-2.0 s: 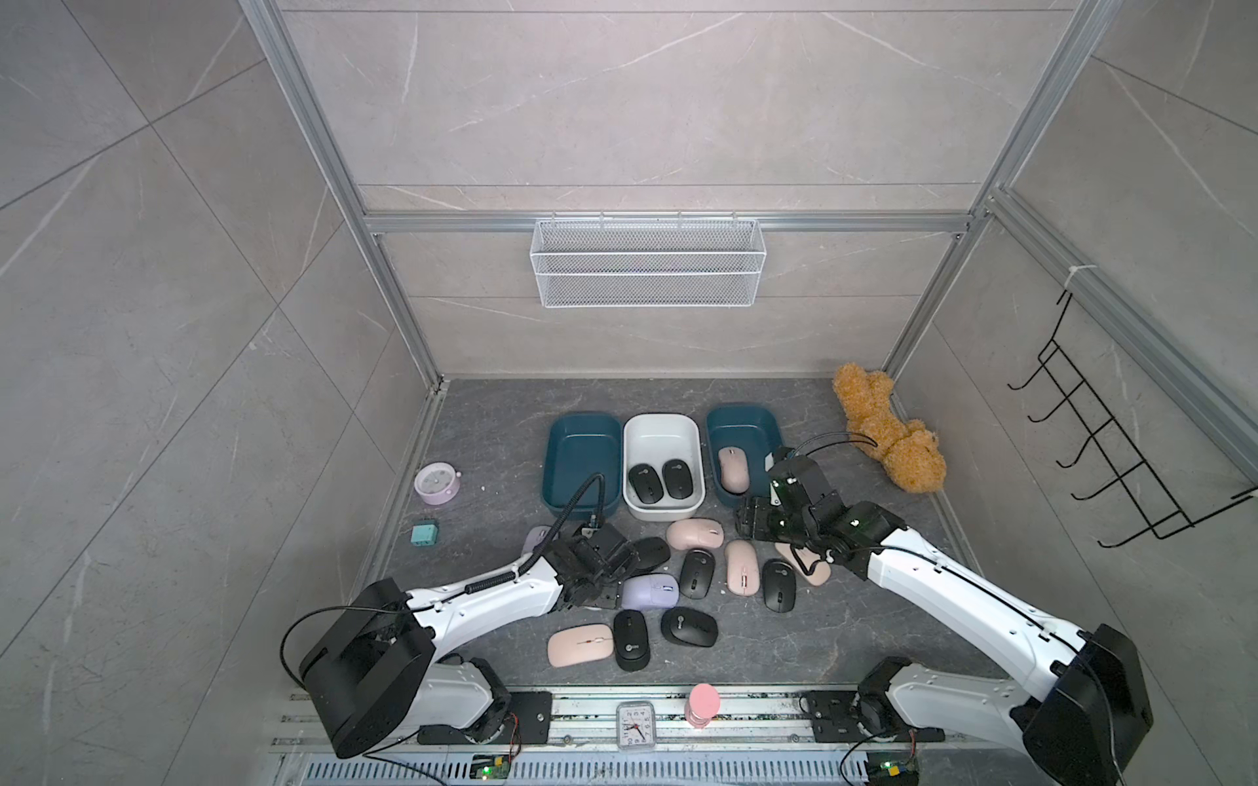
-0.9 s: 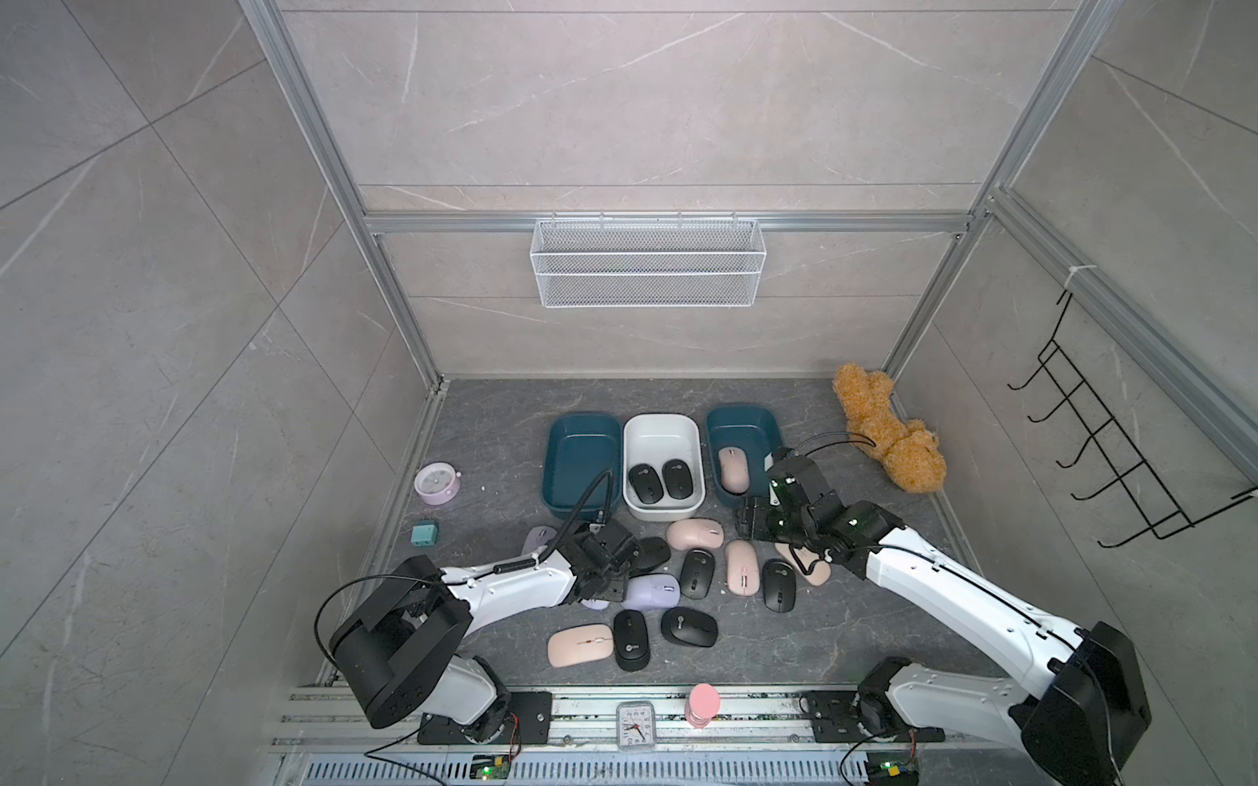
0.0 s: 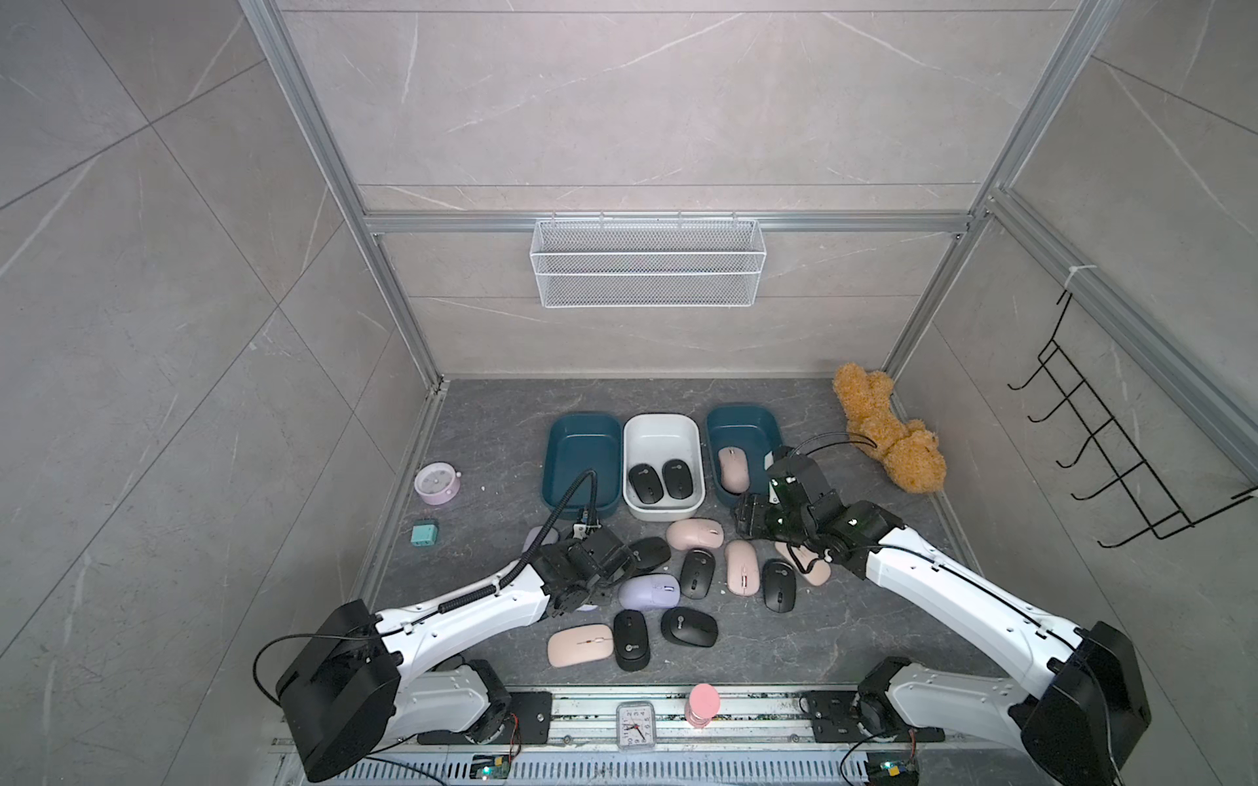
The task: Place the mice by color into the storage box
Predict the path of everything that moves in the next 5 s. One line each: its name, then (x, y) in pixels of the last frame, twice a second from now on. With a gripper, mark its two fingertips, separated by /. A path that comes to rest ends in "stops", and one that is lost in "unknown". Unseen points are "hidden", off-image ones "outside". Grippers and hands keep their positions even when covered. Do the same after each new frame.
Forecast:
robot's left gripper: (571, 576)/(601, 578) (570, 526)/(601, 527) (564, 483)/(592, 480) (578, 463)/(604, 461) (584, 473)/(609, 471) (586, 481)/(611, 479) (589, 477)/(614, 476) (587, 476)/(615, 475) (581, 460)/(611, 458) (540, 468)/(575, 464) (506, 544)/(545, 537)

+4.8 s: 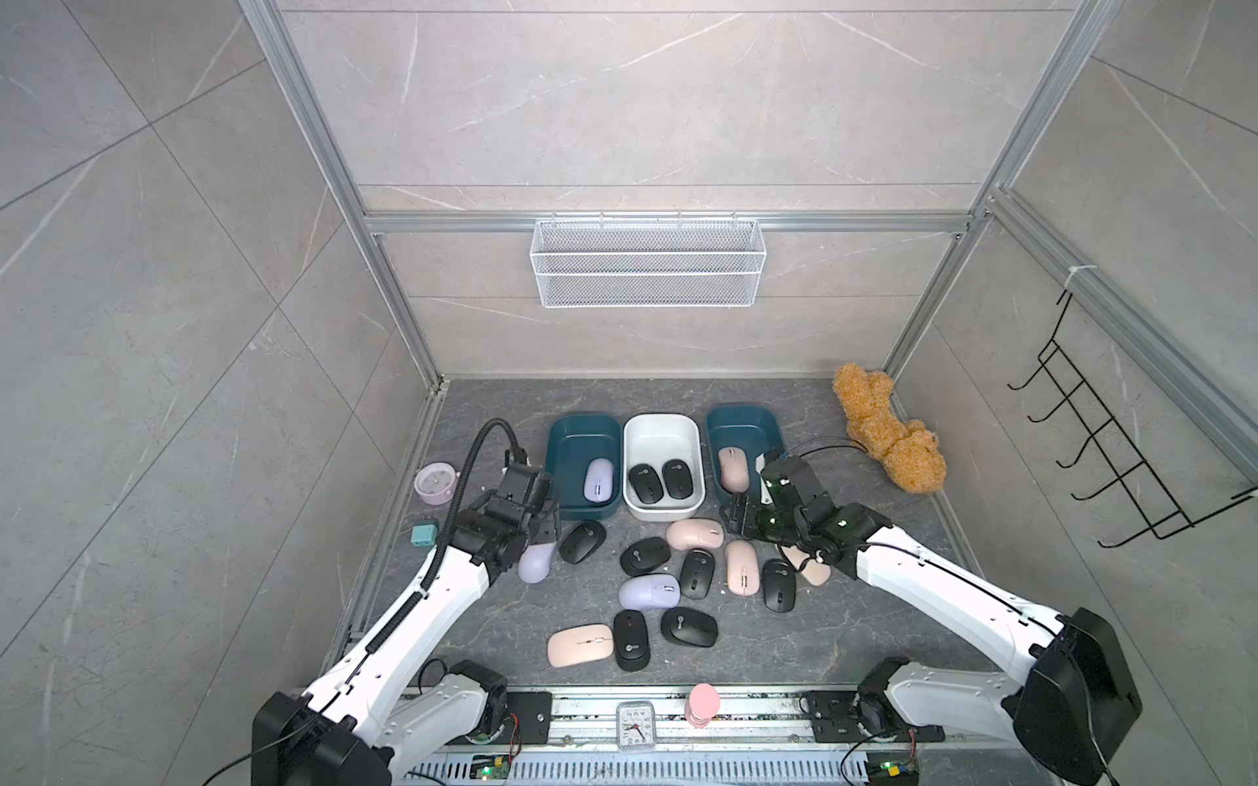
robot's left gripper: (510, 521)/(548, 516) (513, 554)/(550, 545) stops

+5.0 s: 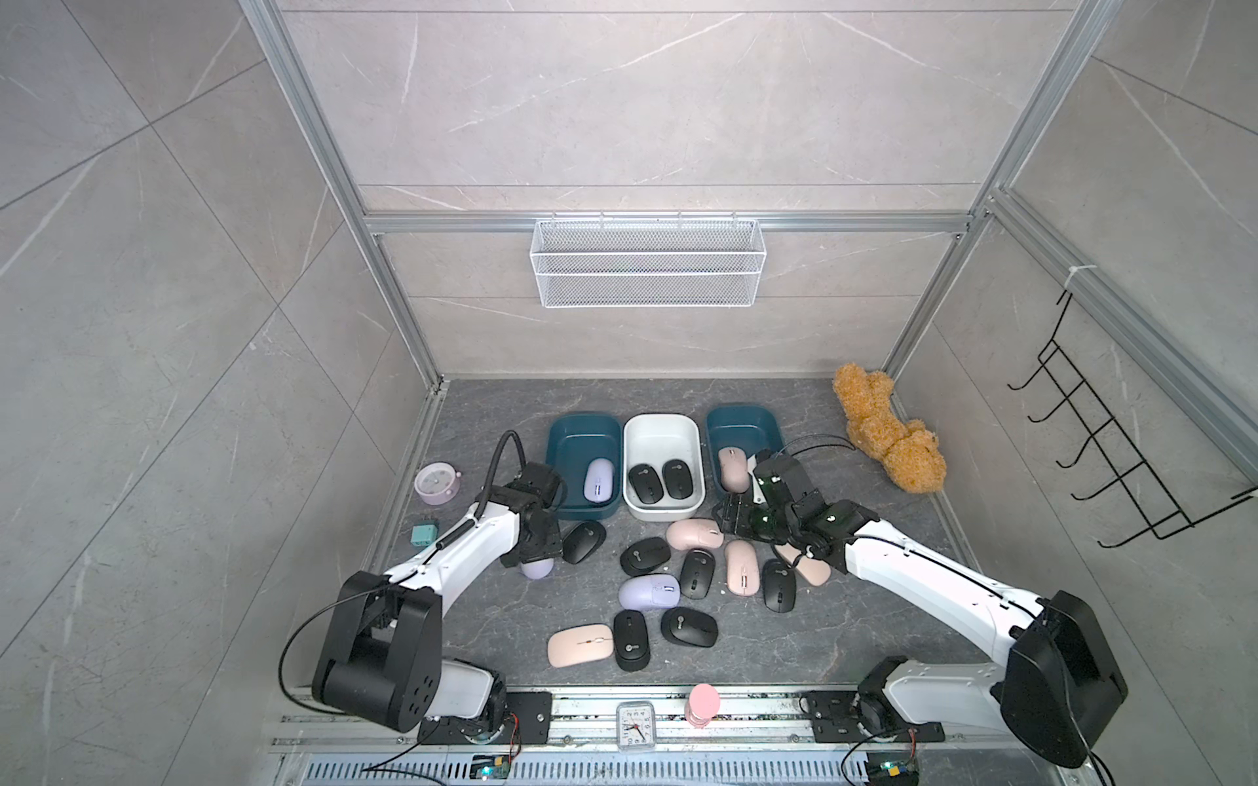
lavender mouse: (537, 552) (529, 538) (541, 493) (561, 488) (577, 483) (574, 481) stops
robot's left gripper: (521, 556)/(549, 549) (510, 541)/(538, 533) (526, 492)/(555, 488) (563, 478)/(589, 478) (566, 481)/(591, 482) (562, 480)/(586, 483) (560, 479)/(587, 481) (559, 478)/(588, 481) (565, 445)/(597, 446) (545, 496)/(579, 492) (541, 501)/(574, 496)
robot's right gripper: (713, 512)/(744, 519) (713, 512)/(744, 519) (713, 512)/(744, 518) (715, 509)/(747, 516) (715, 510)/(746, 517) (715, 513)/(746, 520) (714, 513)/(745, 520) (714, 513)/(745, 519) (720, 515)/(752, 521) (733, 528)/(766, 534) (727, 550)/(760, 554)

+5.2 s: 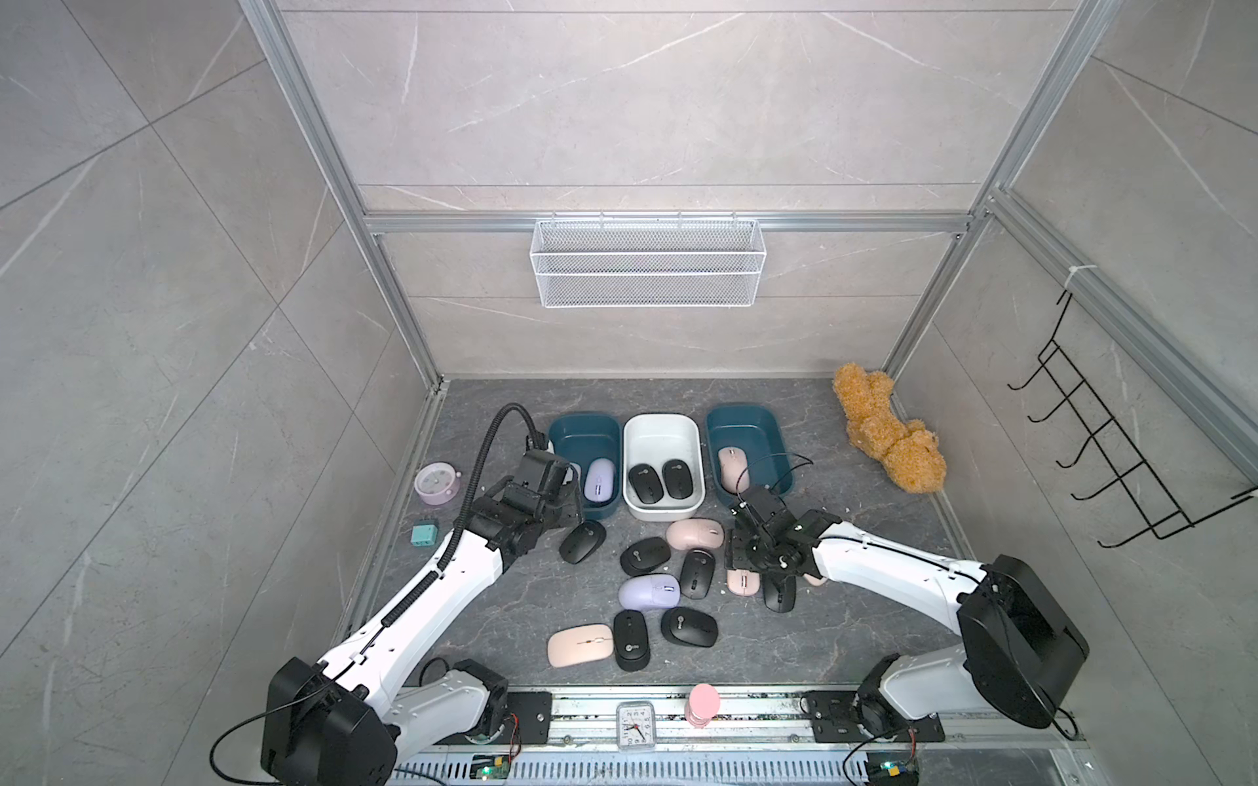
pink mouse: (741, 568) (741, 568) (741, 568) (741, 568) (743, 566) (746, 560) (747, 532) (747, 493) (748, 456) (759, 453) (763, 455)
robot's right gripper: (727, 553)/(761, 557) (725, 559)/(758, 562) (726, 563)/(756, 565) (726, 563)/(755, 565) (728, 559)/(756, 562) (732, 555)/(760, 558) (730, 537)/(759, 539) (723, 483)/(753, 482) (733, 446)/(761, 443) (748, 443)/(775, 442) (748, 452)/(774, 452)

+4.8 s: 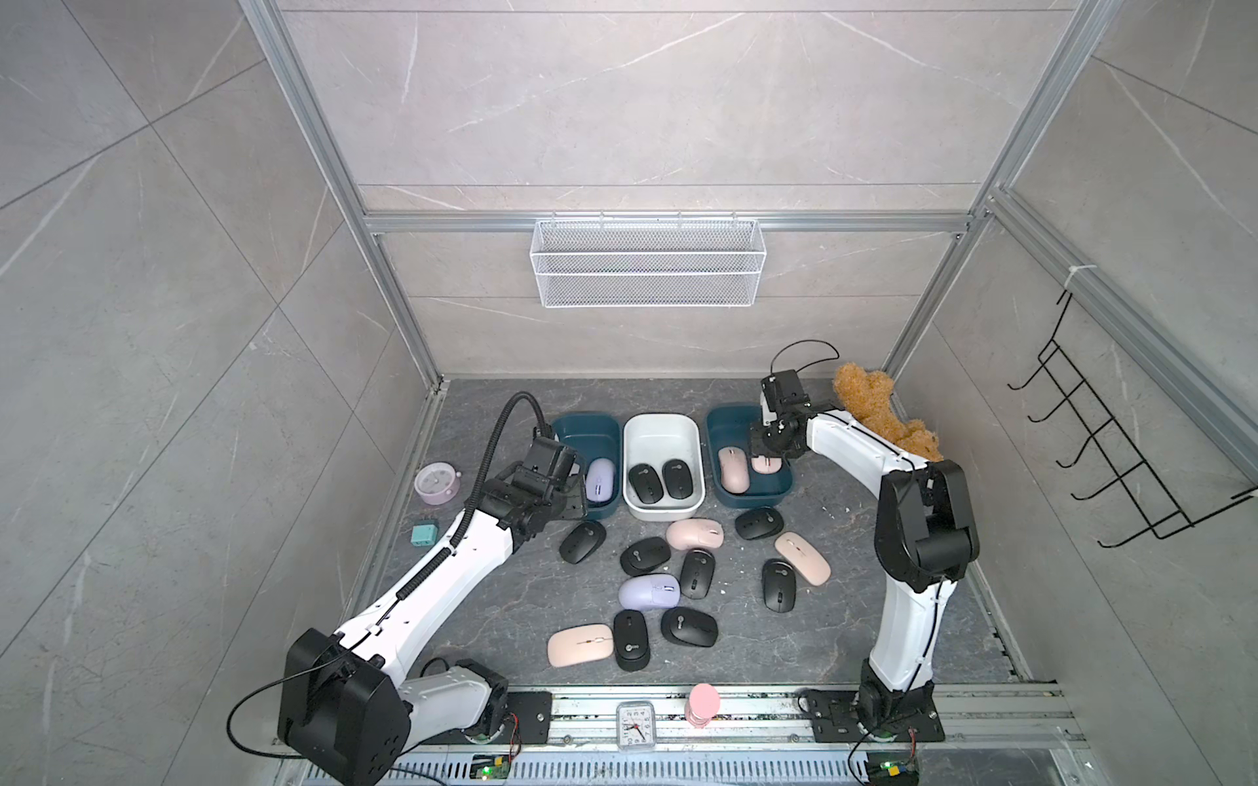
robot's right gripper: (750, 447)/(776, 447) (747, 454)/(773, 453) (747, 461)/(772, 461) (744, 460)/(773, 459) (747, 440)/(776, 441) (729, 467)/(759, 467) (720, 528)/(753, 529) (692, 565)/(727, 565) (681, 571)/(717, 573) stops

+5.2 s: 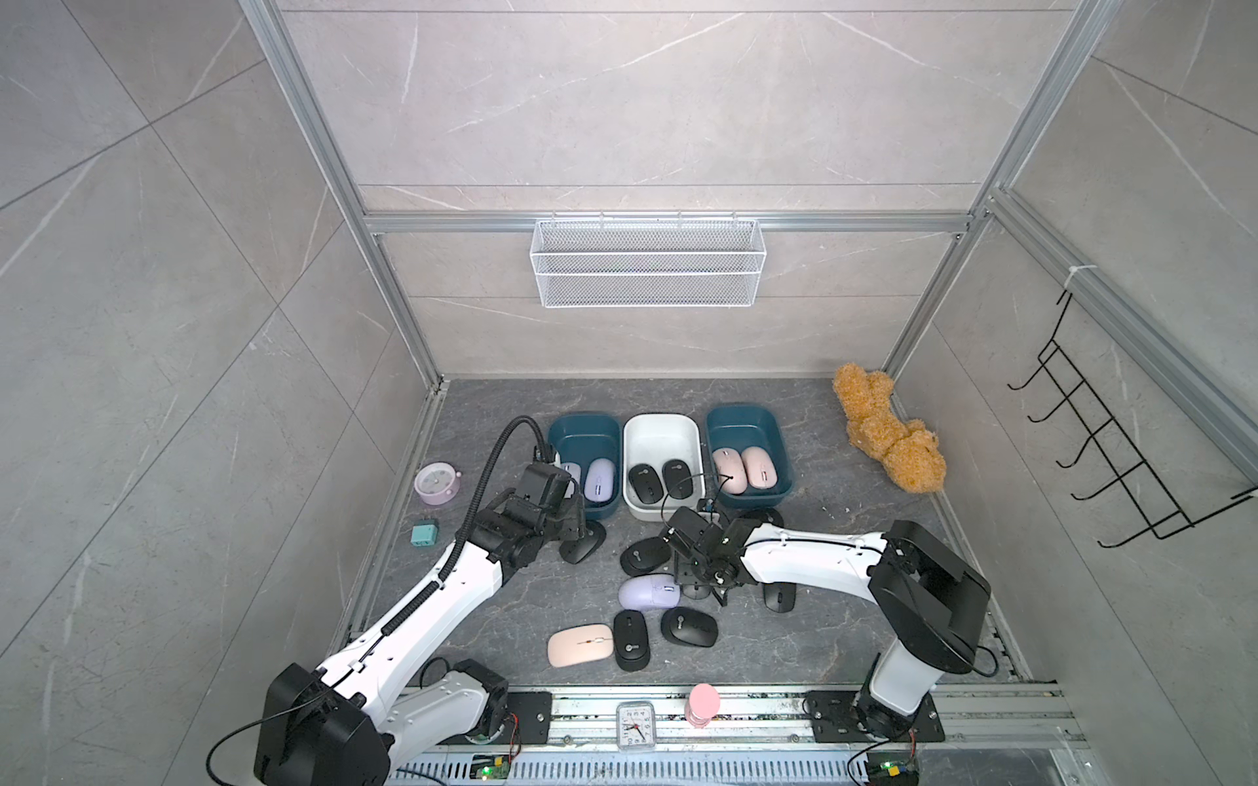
black mouse: (696, 574) (696, 574) (697, 573) (695, 549) (678, 493) (672, 444) (647, 432) (644, 439) (646, 450) stops
robot's left gripper: (543, 510)/(578, 508) (542, 509)/(577, 508) (541, 509)/(576, 508) (543, 492)/(579, 492) (544, 484)/(579, 488) (535, 474)/(571, 479) stops
robot's right gripper: (682, 568)/(712, 569) (683, 569)/(714, 569) (685, 569)/(715, 568) (682, 554)/(712, 552) (659, 486)/(690, 483) (660, 439)/(689, 437) (633, 426)/(660, 423) (630, 433)/(656, 431) (636, 447)/(661, 445) stops

